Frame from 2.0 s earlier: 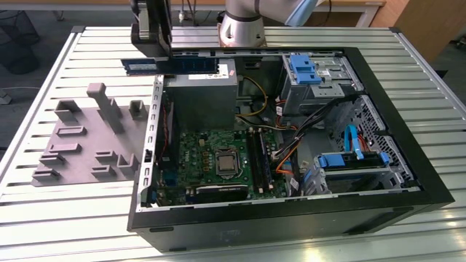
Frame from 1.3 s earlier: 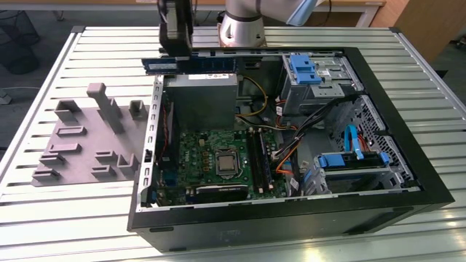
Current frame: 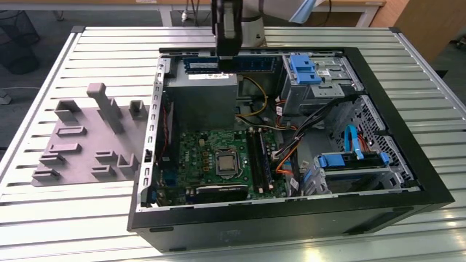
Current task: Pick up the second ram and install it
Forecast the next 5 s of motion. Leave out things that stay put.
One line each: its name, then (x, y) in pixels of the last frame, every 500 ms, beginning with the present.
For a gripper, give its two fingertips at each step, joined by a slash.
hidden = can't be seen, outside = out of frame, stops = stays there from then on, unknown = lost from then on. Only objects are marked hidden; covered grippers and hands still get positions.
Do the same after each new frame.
blue RAM stick: (230, 65) (243, 65) (254, 65) (264, 65) stops
gripper: (226, 78)/(226, 80) (238, 78)/(238, 80) (249, 78)/(249, 80) (257, 77)/(257, 79) stops

